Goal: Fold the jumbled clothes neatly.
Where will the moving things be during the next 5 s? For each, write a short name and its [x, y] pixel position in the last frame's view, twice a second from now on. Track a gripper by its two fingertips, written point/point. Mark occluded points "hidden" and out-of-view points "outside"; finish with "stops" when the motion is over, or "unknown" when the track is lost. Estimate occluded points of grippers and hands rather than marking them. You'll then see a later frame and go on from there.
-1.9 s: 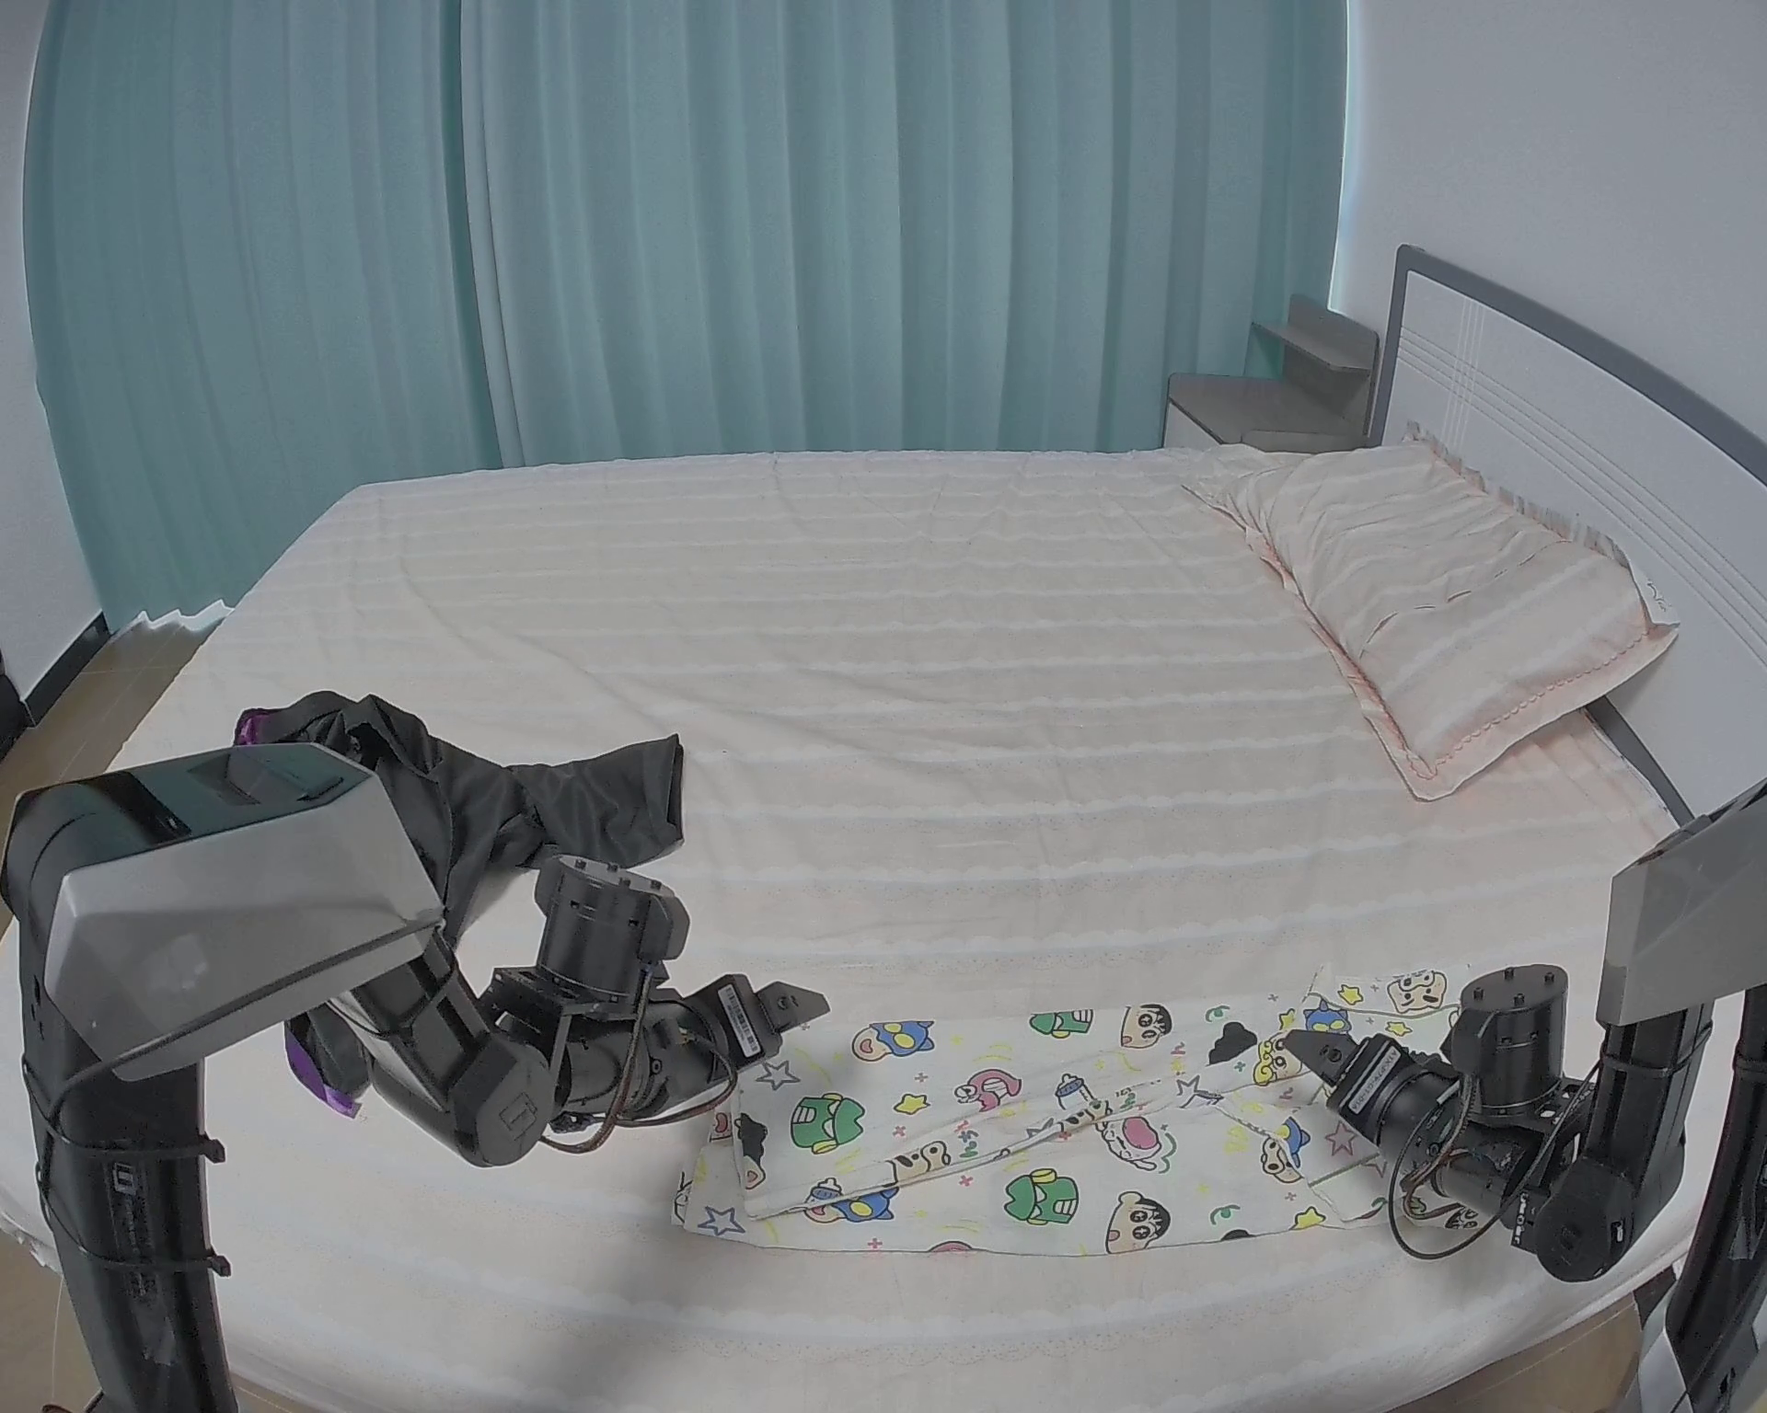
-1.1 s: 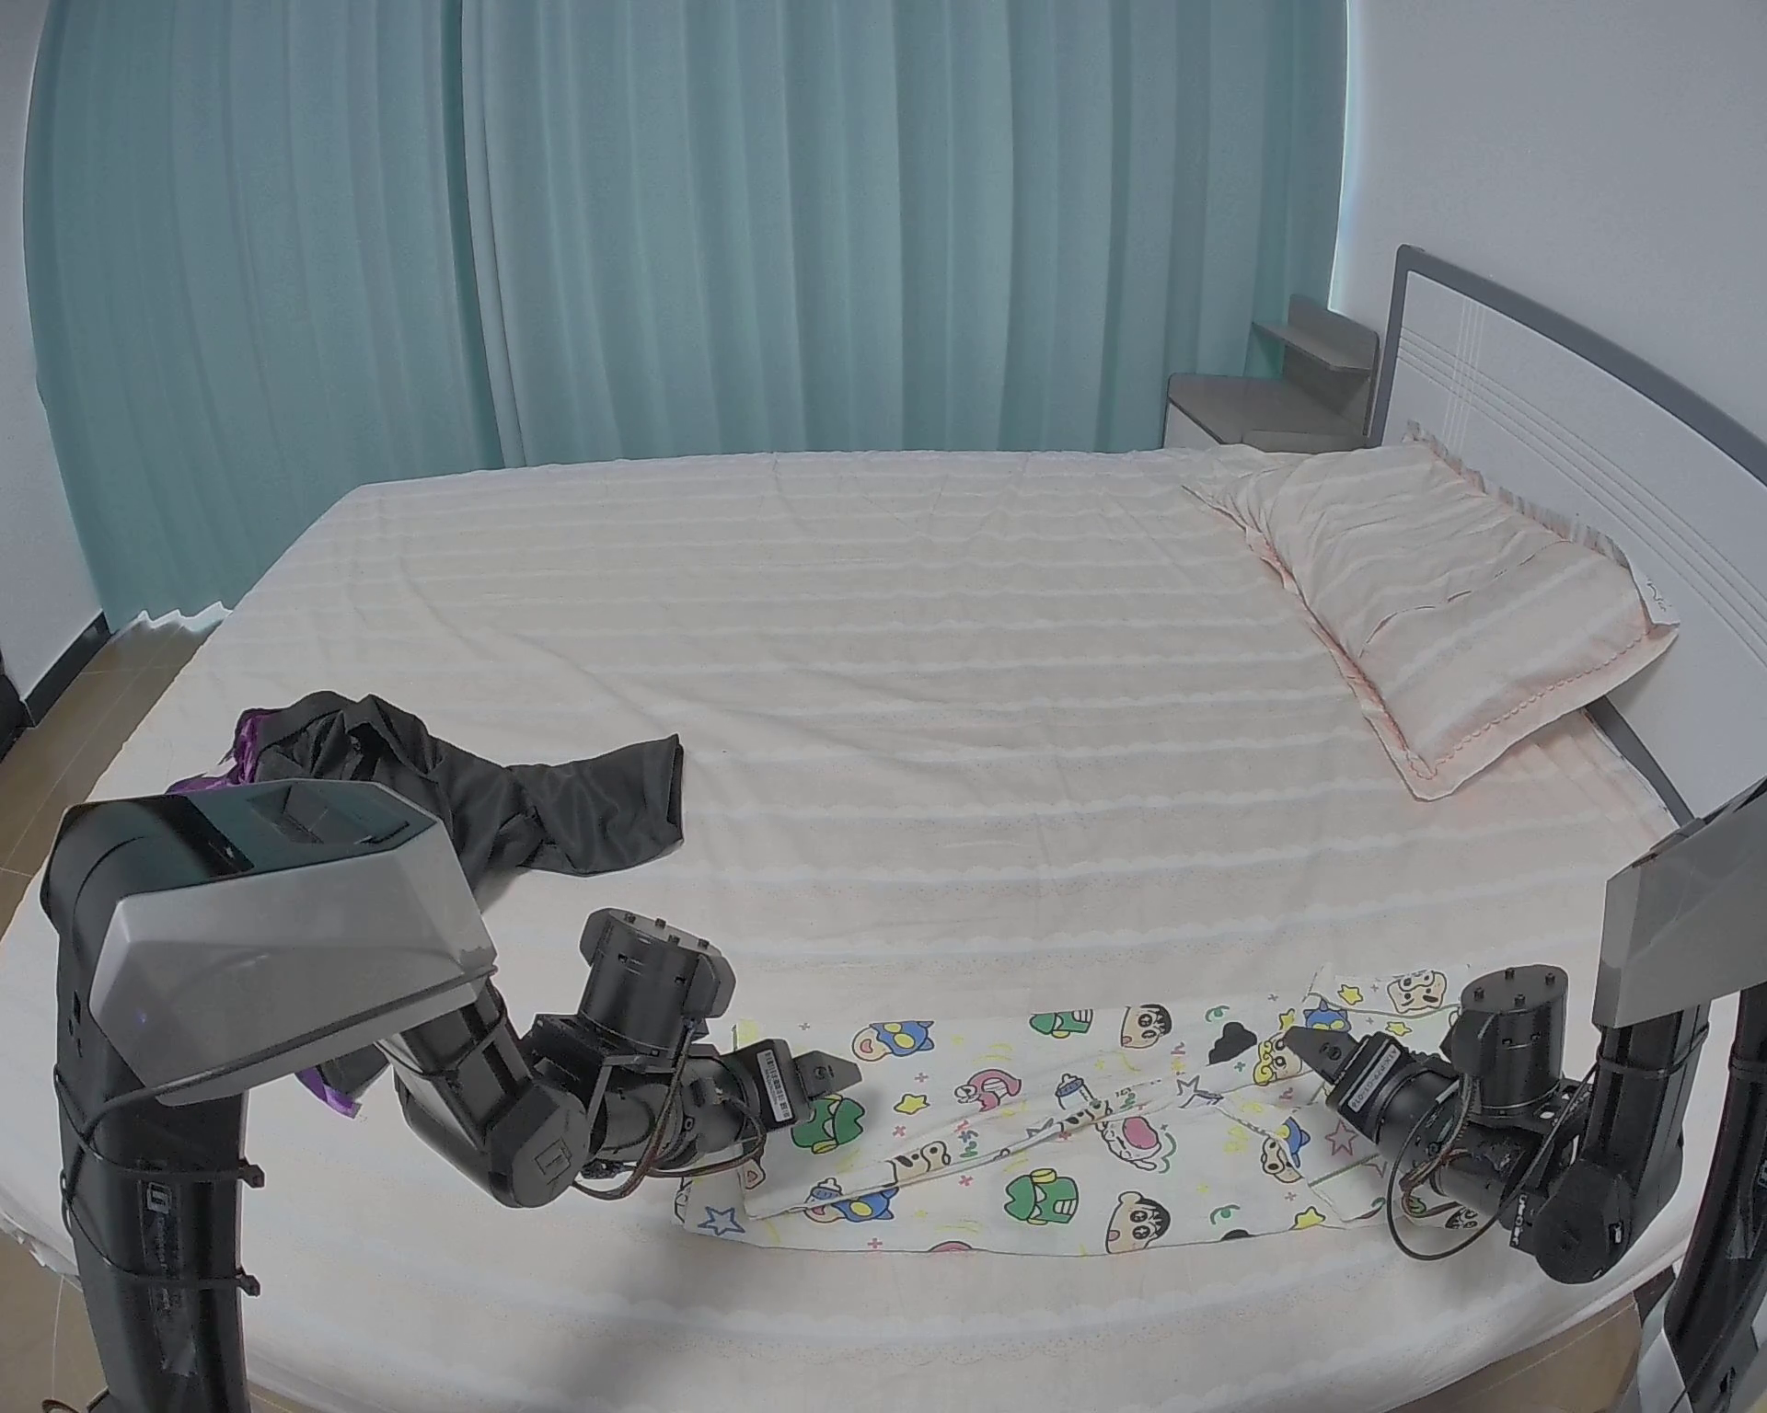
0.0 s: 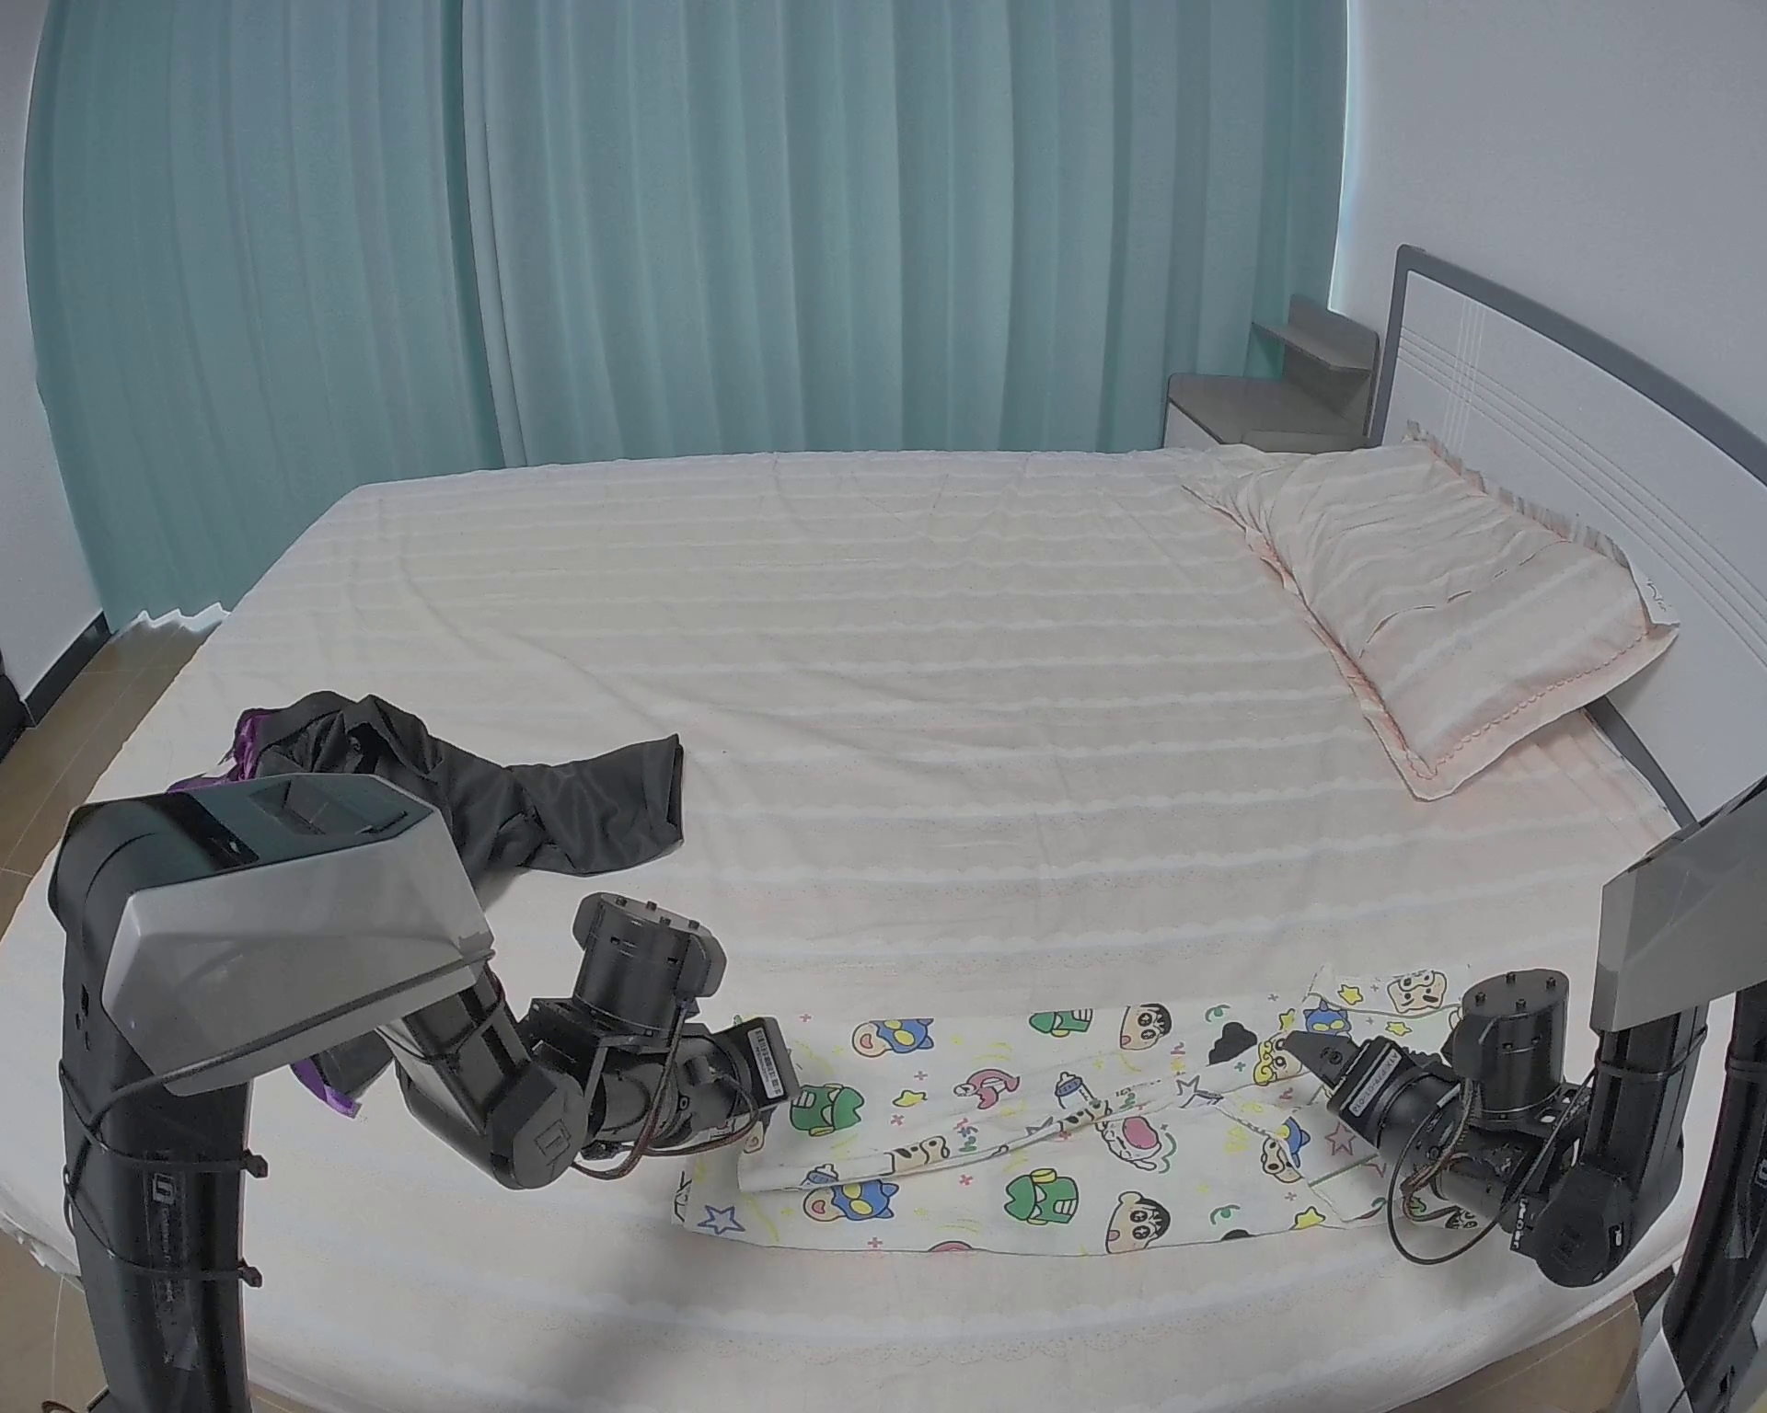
robot's left gripper: [777, 1073]/[782, 1071] [775, 998]/[781, 996] [758, 974]/[762, 972] [759, 960]/[764, 958] [756, 944]/[761, 942] [750, 946]/[754, 943] [747, 965]/[751, 962] [708, 985]/[799, 940] [669, 1029]/[768, 963] [718, 1053]/[829, 1021] [728, 1067]/[843, 1053]
robot's right gripper: [1294, 1041]/[1367, 1109] [1303, 1038]/[1376, 1108] [1376, 1027]/[1438, 1104] [1375, 1017]/[1433, 1096] [1409, 1009]/[1431, 1043] [1431, 1008]/[1434, 1012] [1431, 1027]/[1434, 1031] [1397, 1011]/[1446, 1080] stops

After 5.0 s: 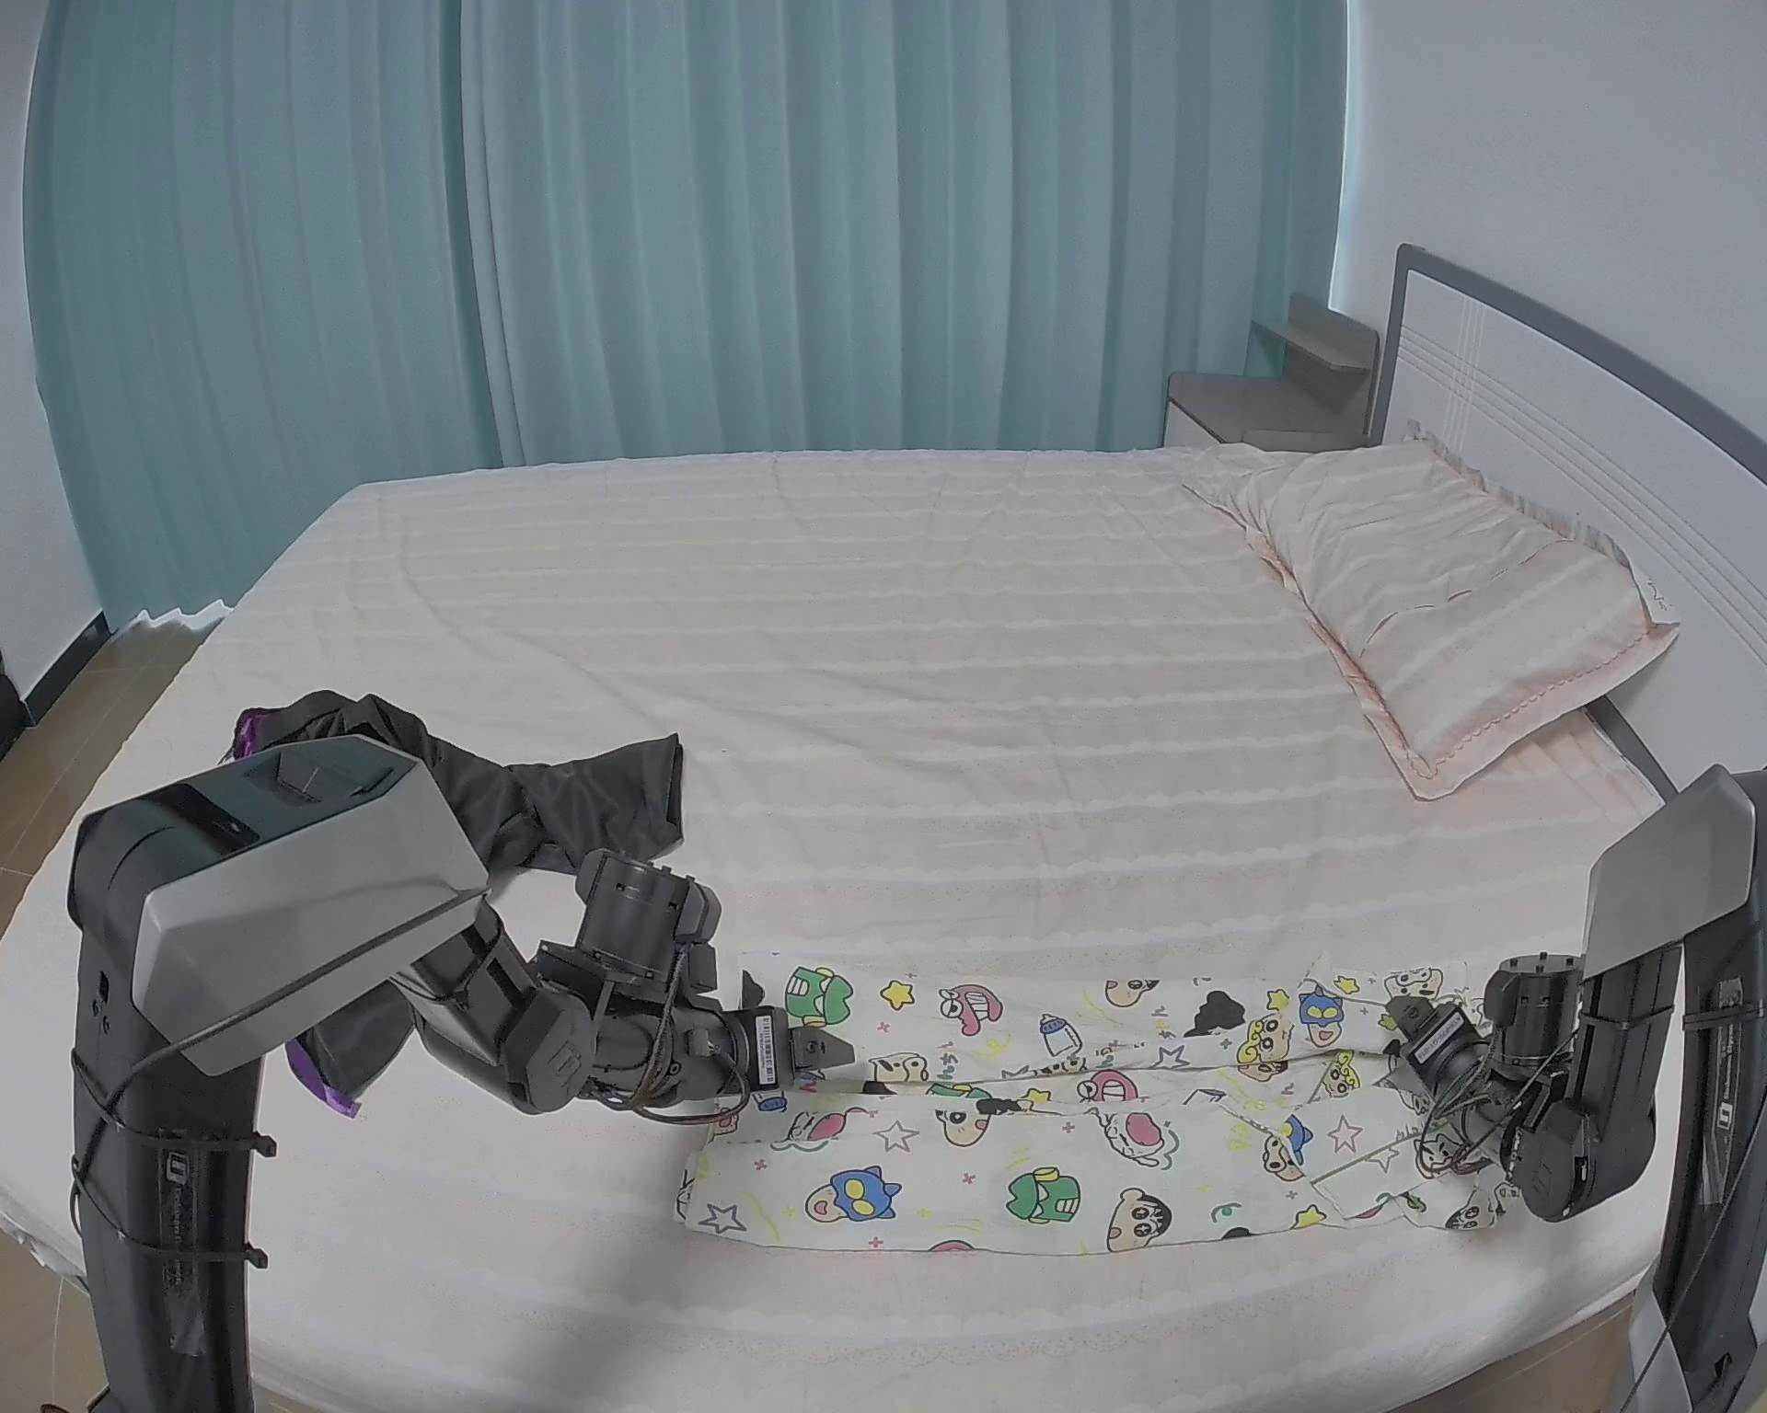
robot's left gripper: [727, 1068]/[843, 1053] [738, 1045]/[840, 1031] [767, 1064]/[772, 1064] [749, 1055]/[754, 1054] [723, 1062]/[728, 1061] [720, 1051]/[724, 1050] [718, 1056]/[723, 1054] [708, 1054]/[713, 1053] [694, 1051]/[699, 1048] [711, 1065]/[715, 1062] [712, 1071]/[716, 1068]
robot's right gripper: [1396, 1006]/[1451, 1084] [1397, 1004]/[1452, 1082] [1403, 993]/[1457, 1072] [1405, 992]/[1458, 1072] [1403, 994]/[1456, 1074] [1403, 988]/[1455, 1067] [1443, 1028]/[1445, 1032] [1445, 1025]/[1466, 1060] [1454, 973]/[1506, 1056] [1450, 1031]/[1515, 1099] [1437, 1048]/[1485, 1136]

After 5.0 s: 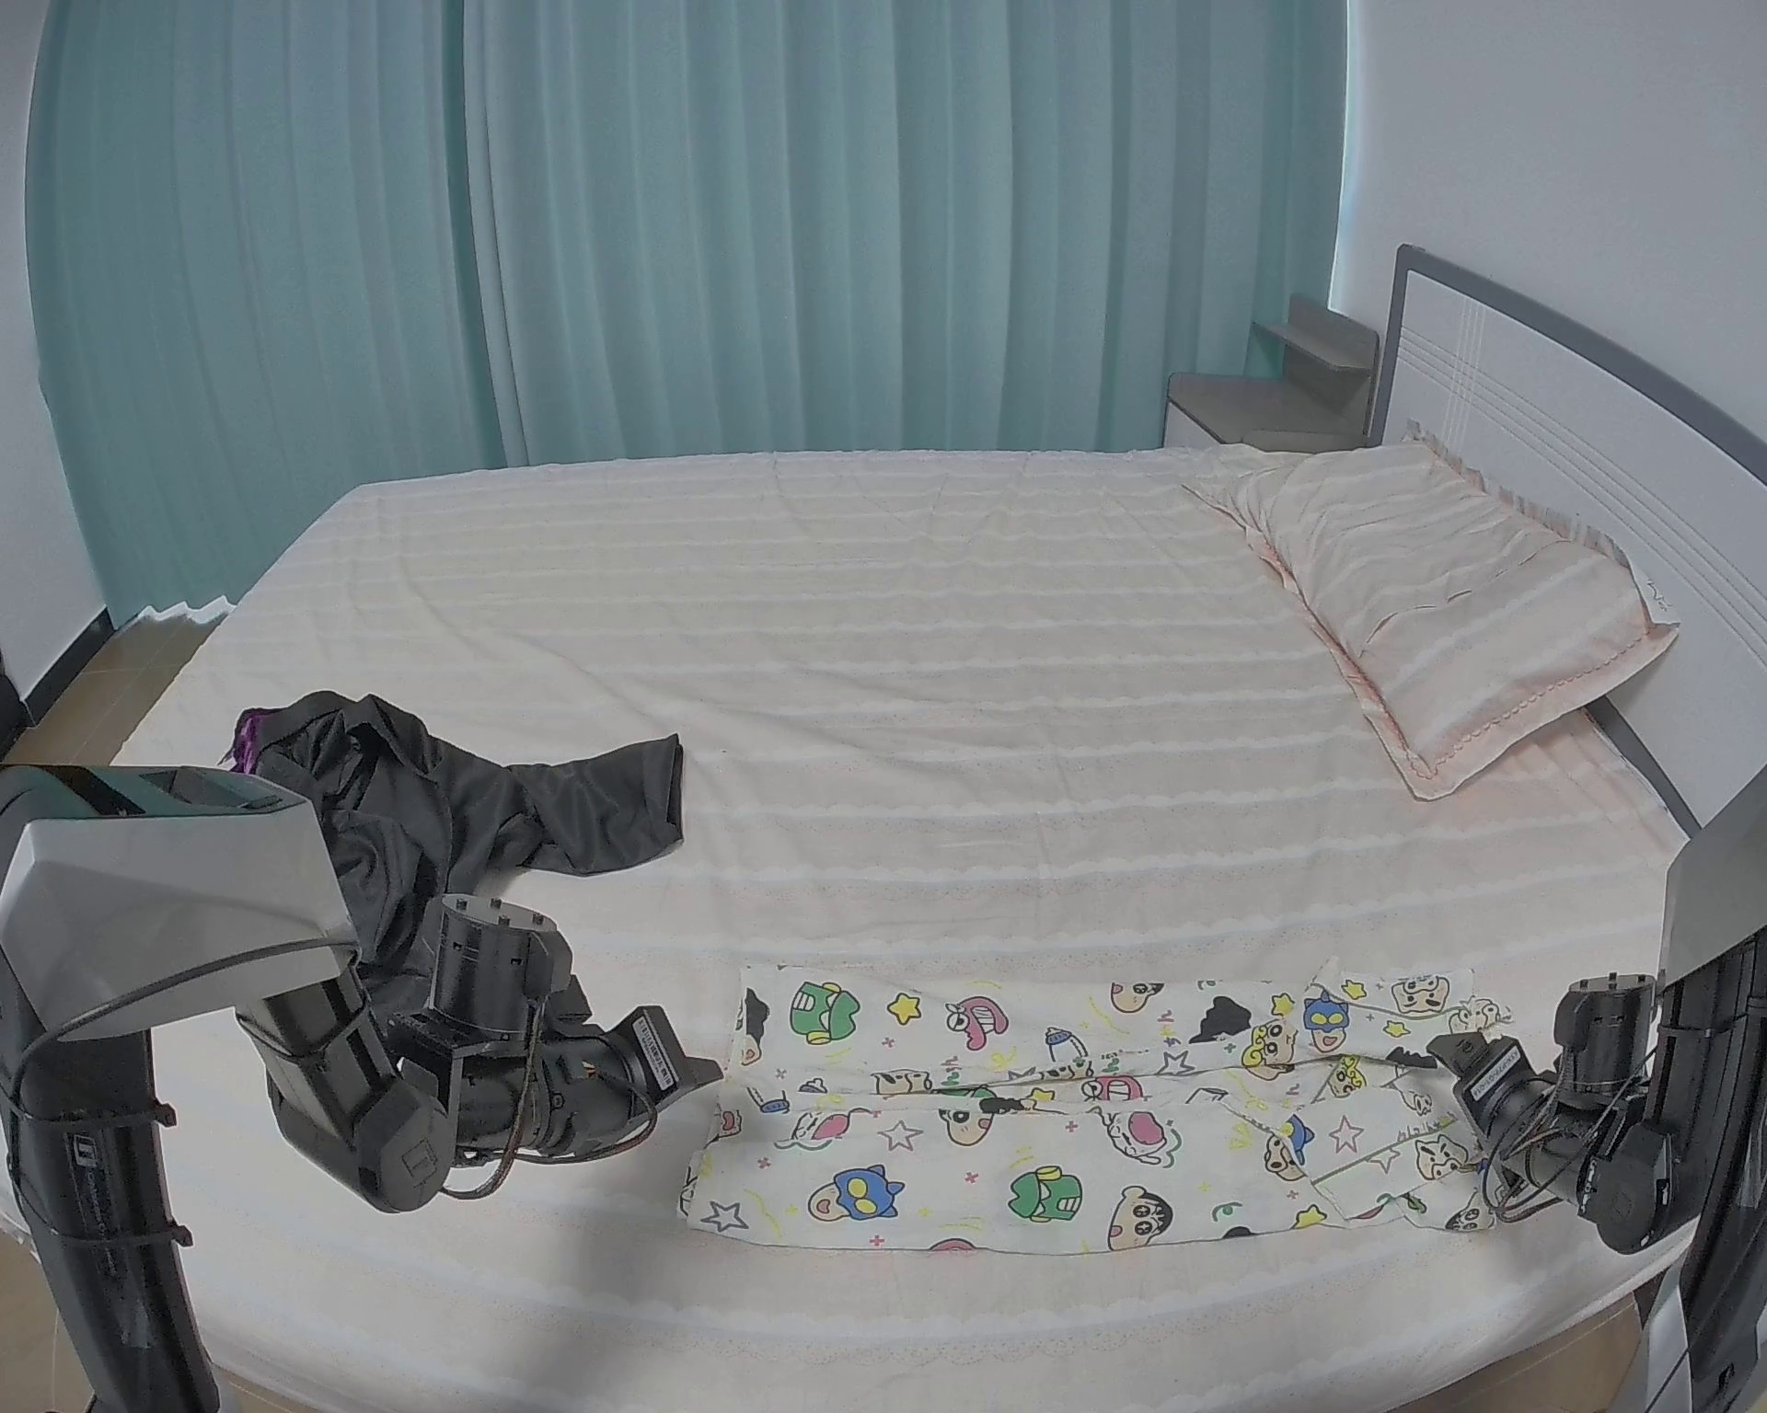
robot's left gripper: [712, 1071]/[716, 1068] [712, 1071]/[716, 1068] [713, 1071]/[717, 1068] [712, 1075]/[716, 1071] [712, 1075]/[716, 1072] [712, 1074]/[716, 1071] [712, 1075]/[716, 1072] [712, 1075]/[716, 1071] [684, 1091]/[749, 1047] [670, 1095]/[779, 1079] [724, 1078]/[837, 1070]
robot's right gripper: [1437, 1046]/[1486, 1134] [1440, 1065]/[1488, 1153] [1440, 1081]/[1487, 1169] [1463, 1098]/[1483, 1137] [1493, 1113]/[1495, 1116] [1509, 1127]/[1512, 1130] [1507, 1148]/[1510, 1151] [1497, 1044]/[1556, 1120] [1490, 1043]/[1550, 1118] stops

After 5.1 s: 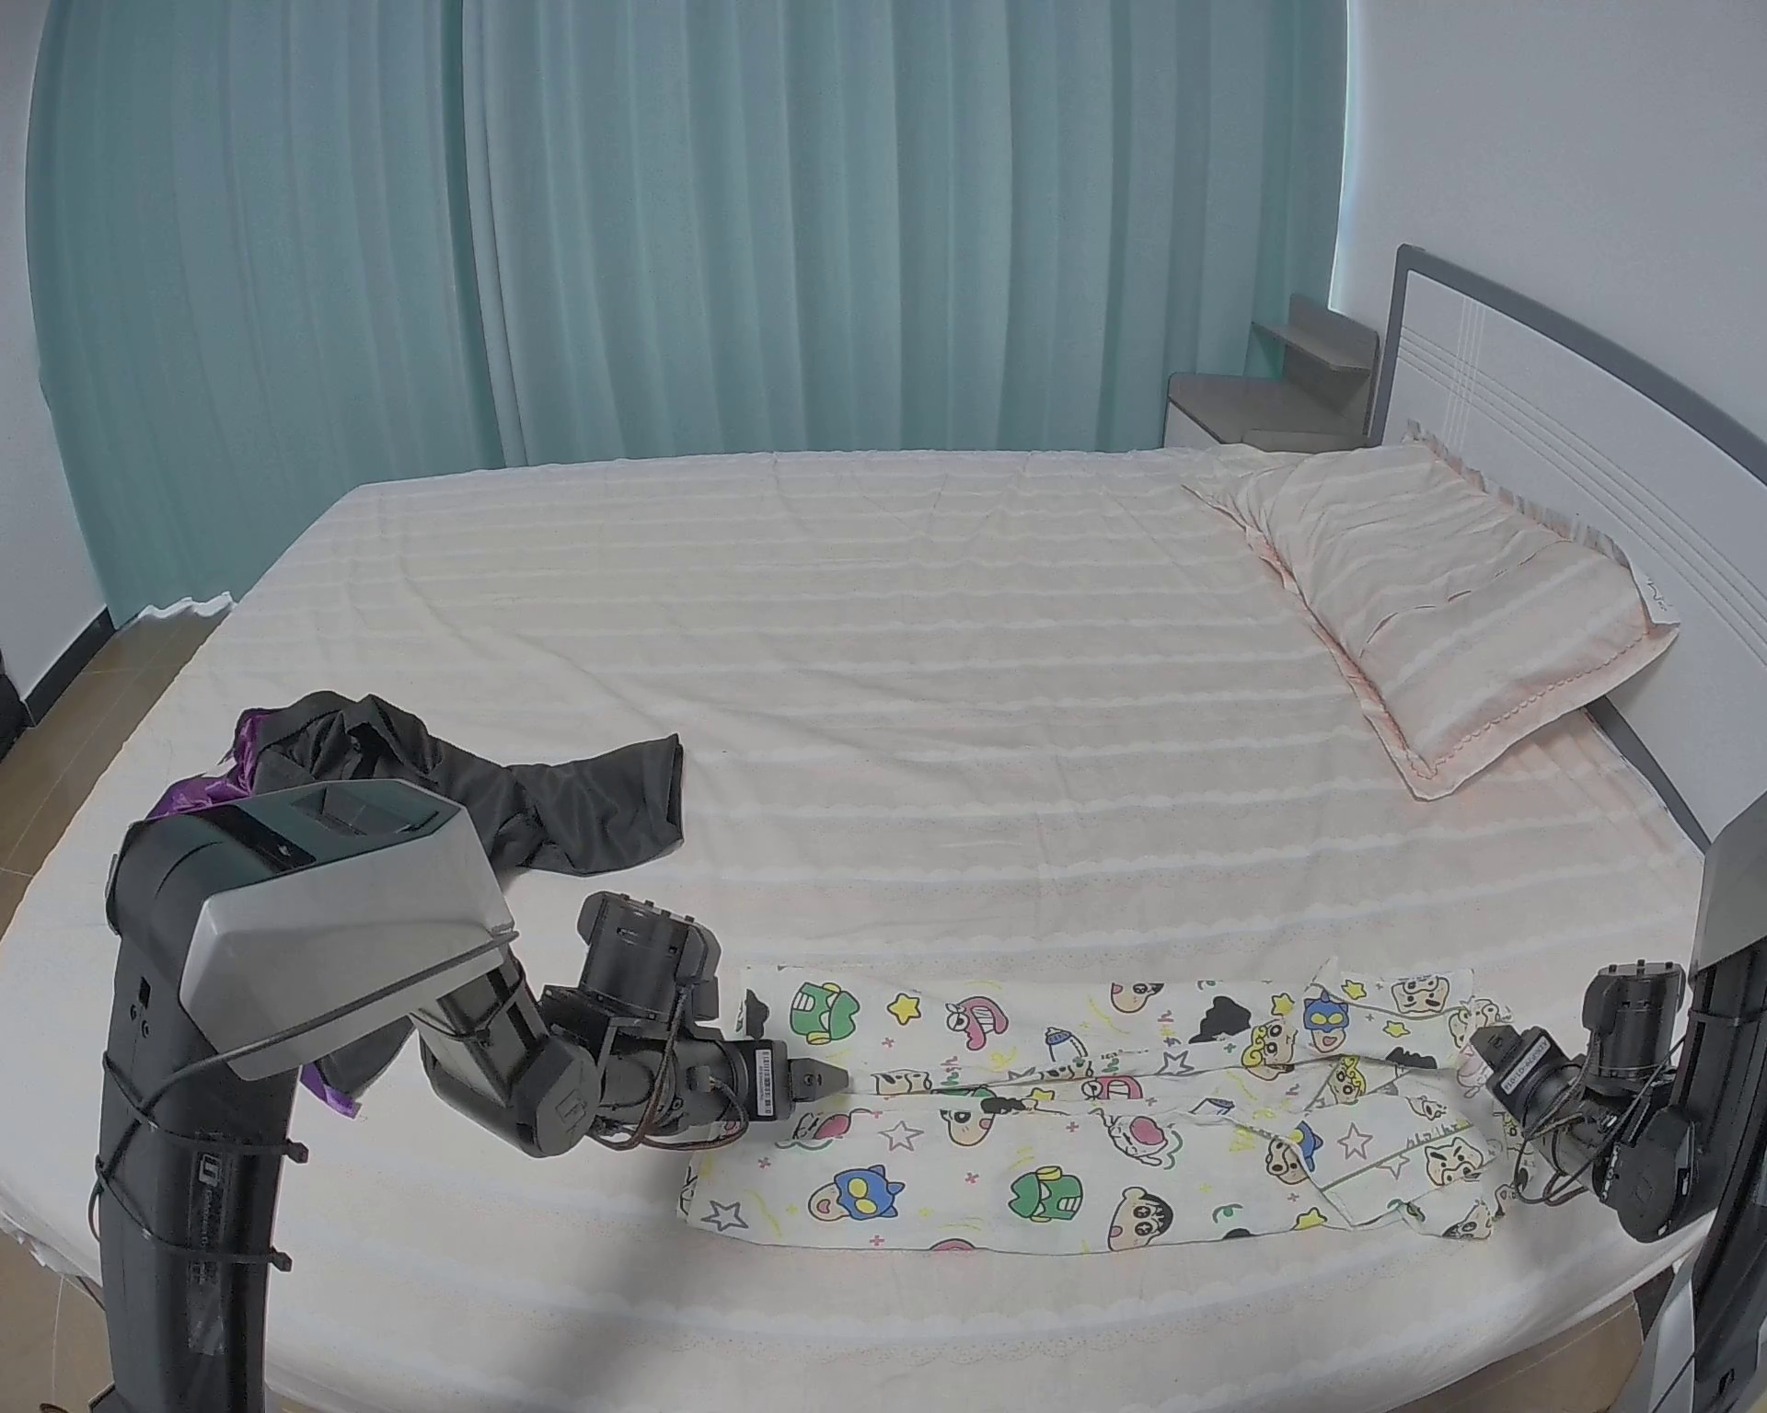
white cartoon-print garment: [1107, 1109] [1107, 1109] [1107, 1109] [1104, 1107] [1082, 1107] [1019, 1107] [860, 1098] [753, 1094] [784, 1096] [880, 1099] [919, 1098]
robot's left gripper: [726, 1081]/[839, 1078] [720, 1081]/[835, 1089] [759, 1089]/[797, 1092] [767, 1089]/[775, 1089] [727, 1074]/[734, 1074] [663, 1050]/[670, 1050] [490, 1001]/[497, 998] [320, 959]/[325, 956] [508, 940]/[515, 937] [853, 895]/[862, 892] [989, 892]/[998, 889]

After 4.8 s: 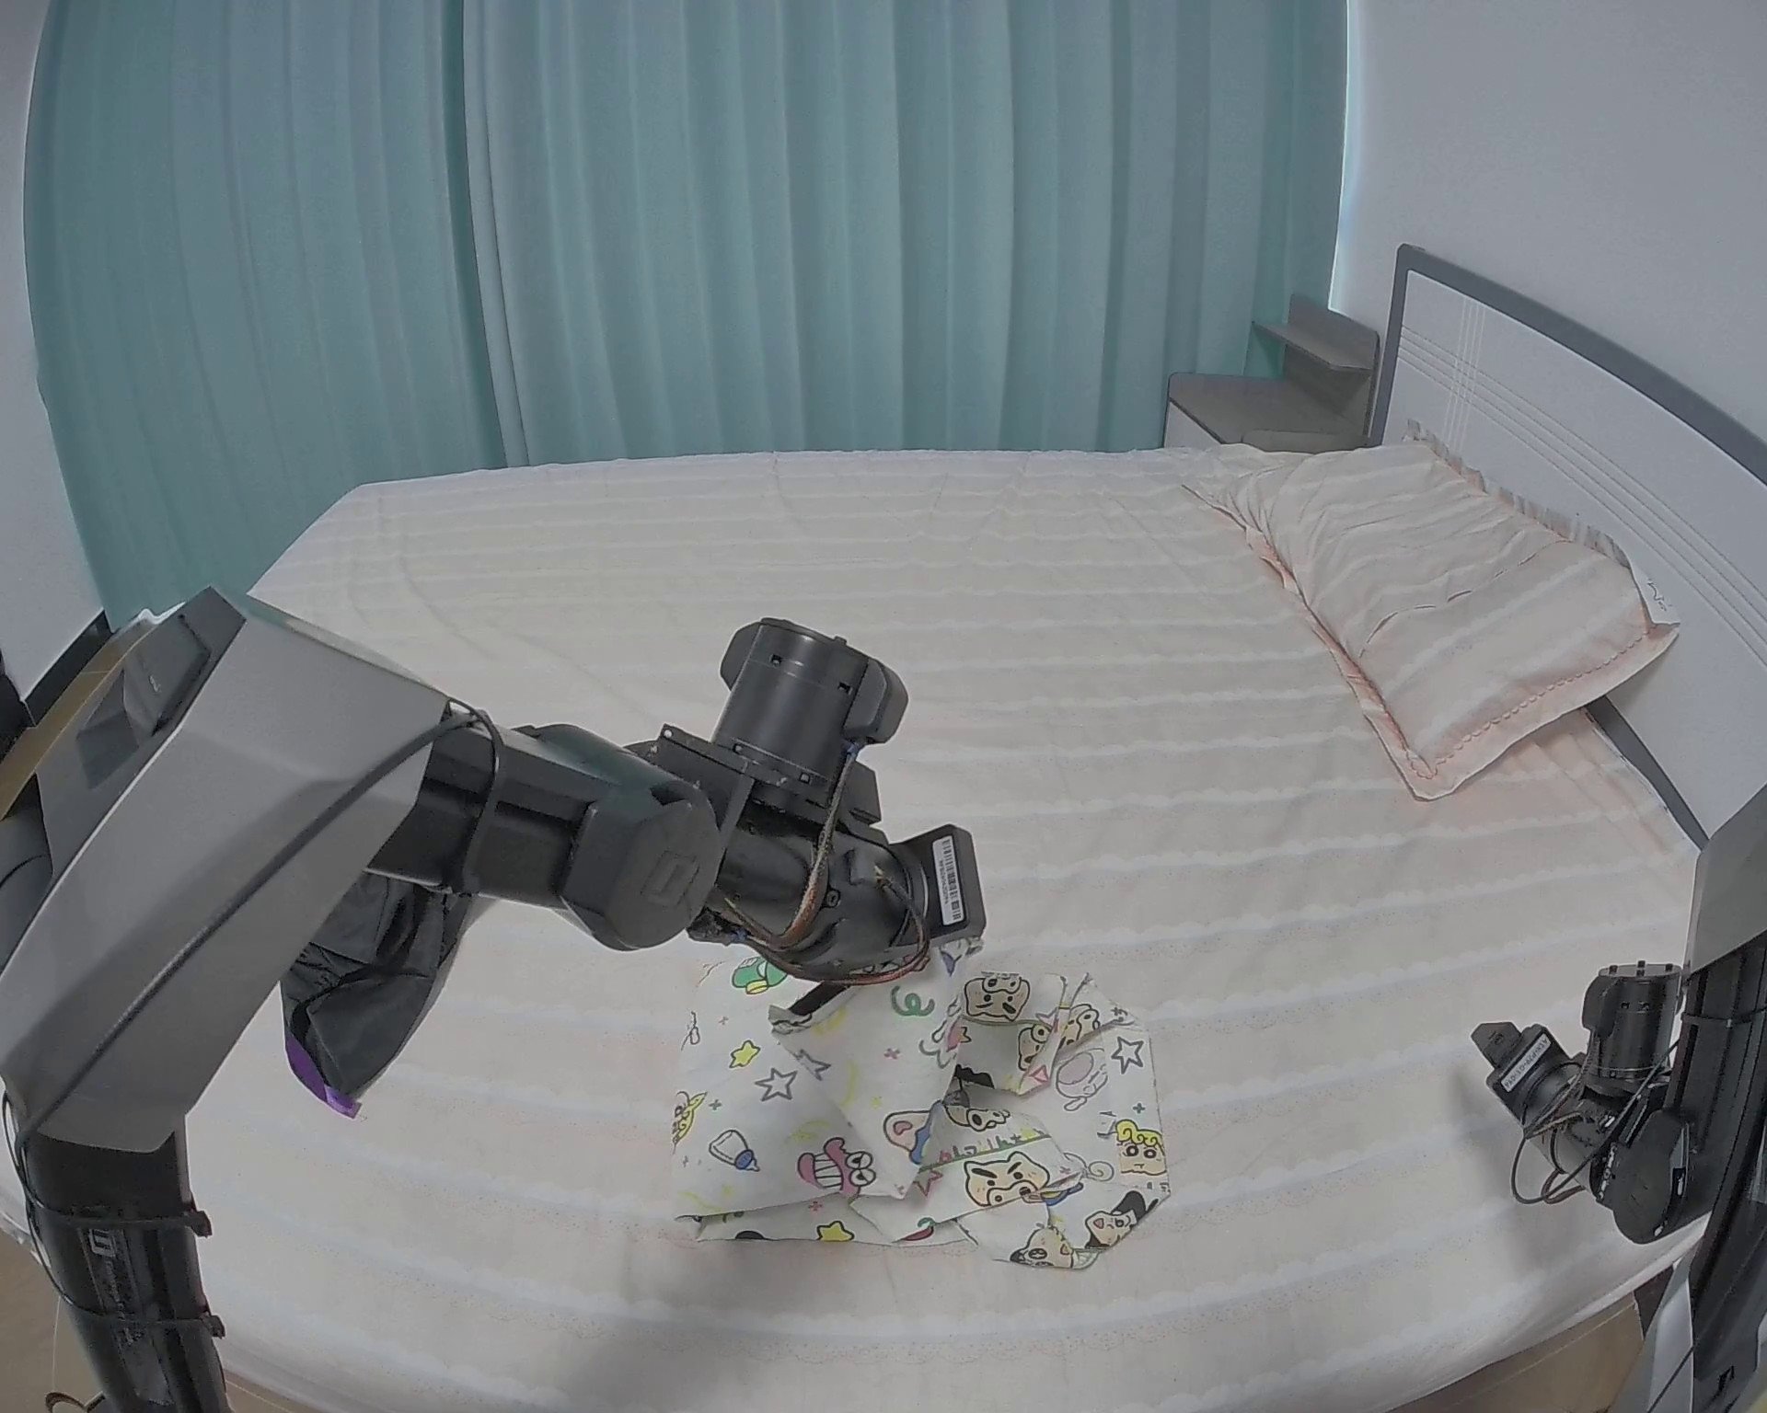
white cartoon-print garment: [911, 1104] [931, 1090] [933, 1096] [939, 1104] [939, 1104] [937, 1073] [939, 1044] [969, 1035] [1047, 1036] stops
robot's left gripper: [965, 928]/[974, 926] [1013, 889]/[1021, 886] [1032, 916]/[1041, 912] [959, 994]/[1090, 941] [742, 1001]/[858, 926] [591, 1081]/[687, 979] [570, 1098]/[646, 972] [547, 1066]/[605, 936] [560, 1076]/[613, 957] [563, 1101]/[617, 986] [563, 1106]/[617, 992]
robot's right gripper: [1482, 1035]/[1543, 1110] [1478, 1044]/[1539, 1118] [1478, 1044]/[1539, 1118] [1475, 1045]/[1537, 1119] [1473, 1037]/[1534, 1112] [1362, 1026]/[1444, 1084] [1264, 999]/[1362, 1043] [1172, 960]/[1282, 994] [1135, 1007]/[1260, 1026] [1090, 1005]/[1223, 1019] [1171, 1007]/[1214, 1011]

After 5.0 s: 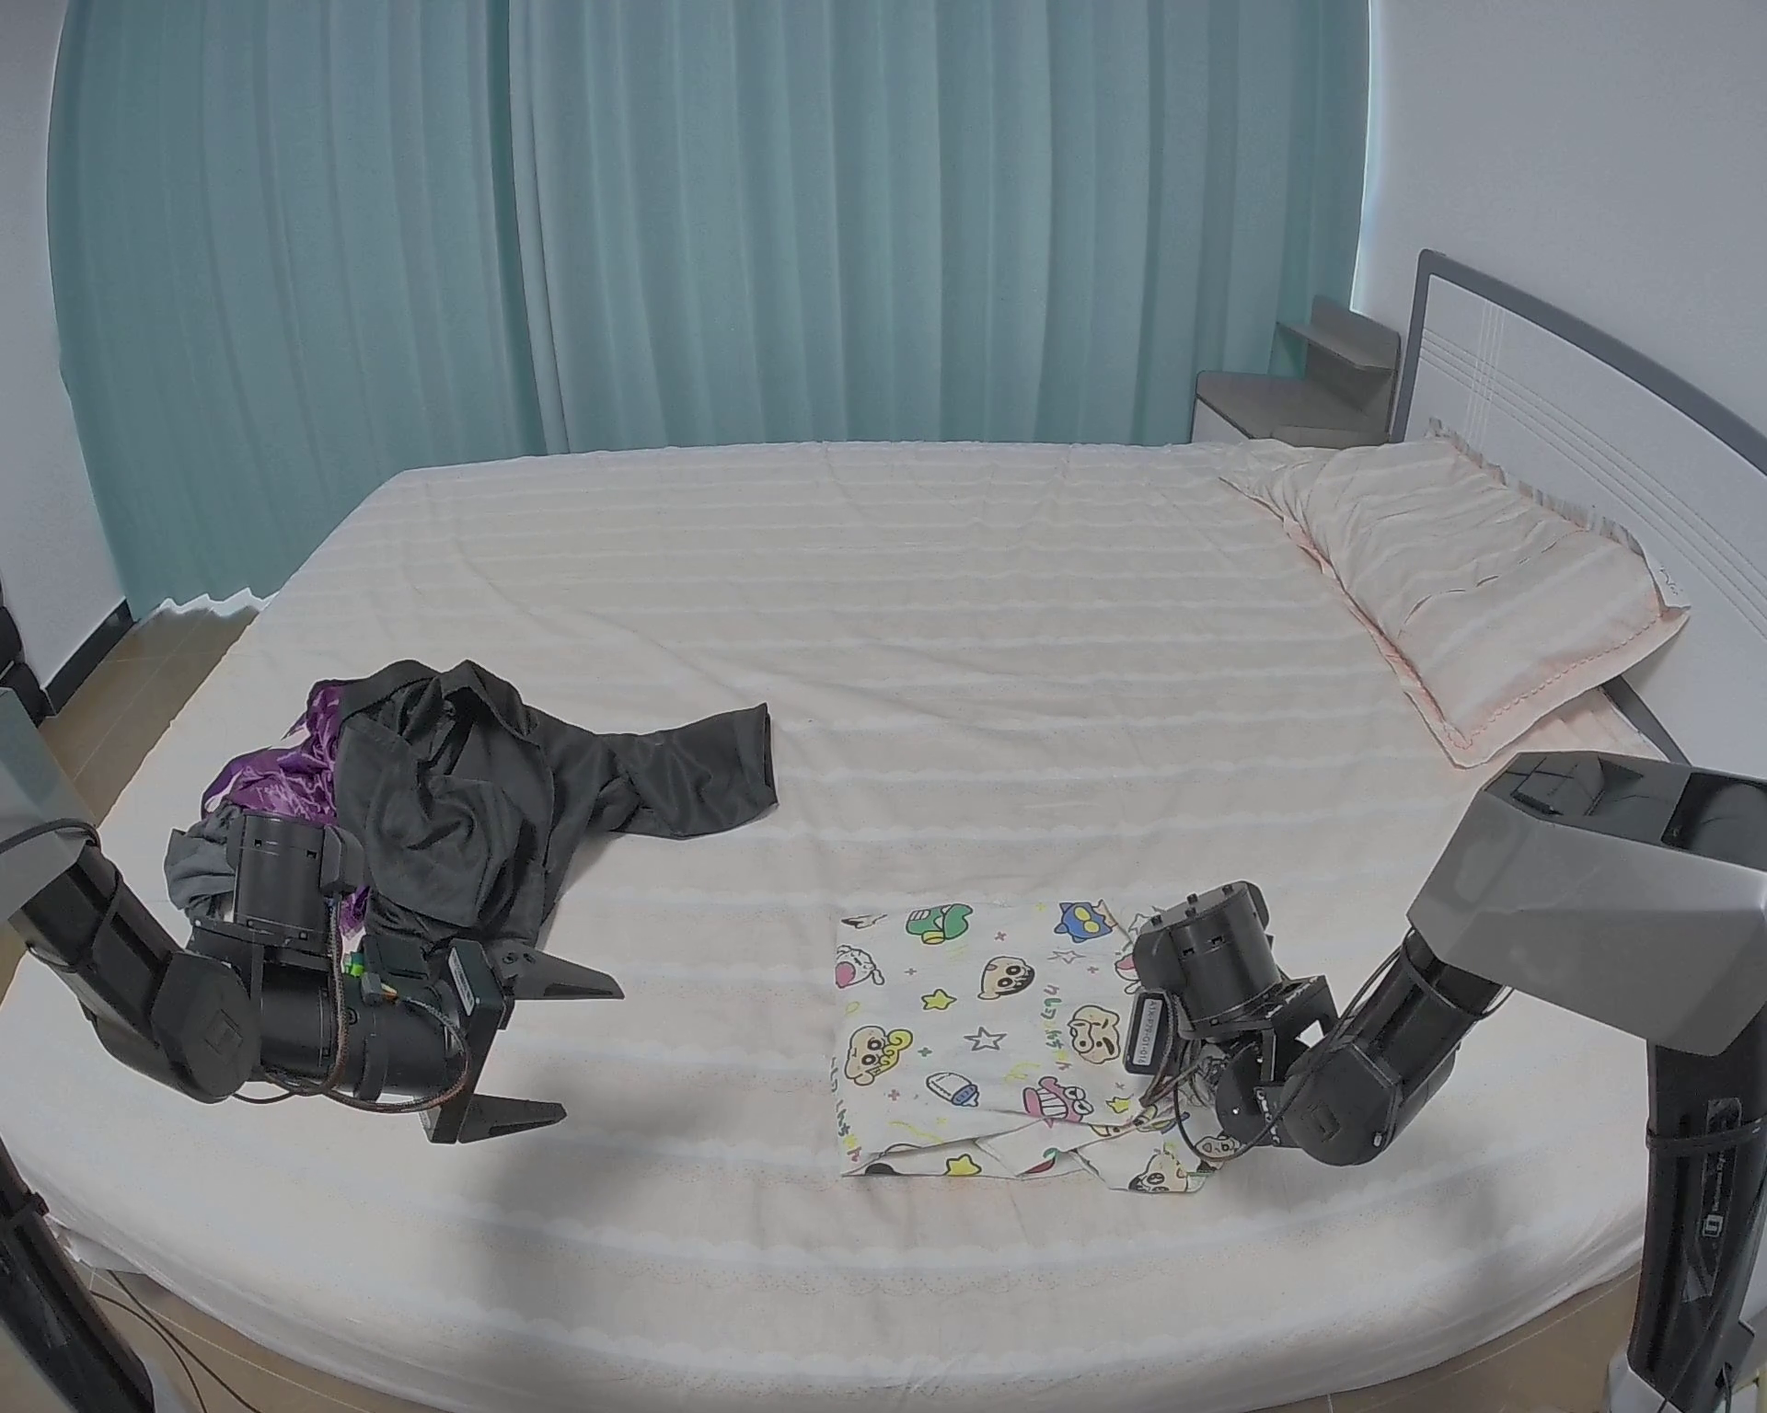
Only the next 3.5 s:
robot's right gripper: [1171, 1007]/[1214, 1011] [1253, 1057]/[1258, 1058] [1213, 1105]/[1326, 1124] [1150, 997]/[1269, 1038] [1070, 961]/[1174, 1014] [1127, 848]/[1213, 909] [1216, 853]/[1292, 922] [1254, 929]/[1337, 991]

